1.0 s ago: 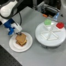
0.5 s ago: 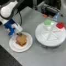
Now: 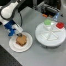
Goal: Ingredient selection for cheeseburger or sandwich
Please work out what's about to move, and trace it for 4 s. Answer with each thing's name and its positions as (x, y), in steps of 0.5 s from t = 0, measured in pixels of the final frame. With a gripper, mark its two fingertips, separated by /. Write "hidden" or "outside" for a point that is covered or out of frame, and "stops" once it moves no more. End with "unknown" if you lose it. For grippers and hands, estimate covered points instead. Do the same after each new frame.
brown bread slice: (22, 39) (22, 40) (22, 40) (26, 44) (28, 46) stops
robot gripper: (21, 36)/(20, 37) (22, 37)/(20, 37) (22, 37)/(21, 37) (23, 37)/(19, 37) (22, 35)/(18, 36) (21, 34)/(17, 34) (21, 30)/(16, 31) (23, 31)/(18, 32) (26, 34)/(20, 33)

